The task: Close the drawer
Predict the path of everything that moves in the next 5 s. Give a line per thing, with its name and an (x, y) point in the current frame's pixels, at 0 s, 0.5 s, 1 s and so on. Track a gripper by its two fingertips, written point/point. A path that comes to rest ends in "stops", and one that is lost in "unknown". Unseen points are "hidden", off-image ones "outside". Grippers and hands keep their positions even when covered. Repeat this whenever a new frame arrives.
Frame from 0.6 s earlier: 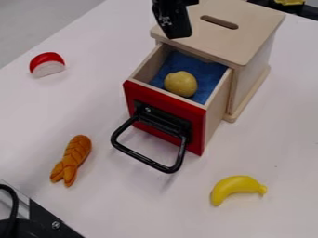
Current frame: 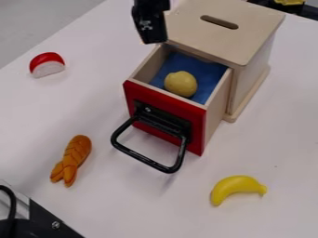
red-front wooden drawer: (176, 101) (176, 101) (176, 101) (176, 101) (174, 99) (175, 95) (184, 86) (193, 77) (203, 69) stops
black gripper: (145, 31)/(156, 42) (135, 57)/(152, 73) (125, 84)/(149, 103) (115, 110)/(145, 134) (123, 115)/(160, 137) (136, 113)/(179, 133) (148, 101)/(191, 120) (161, 90)/(202, 108) (173, 78)/(214, 96) (181, 50)/(218, 67) (191, 26)/(215, 41)

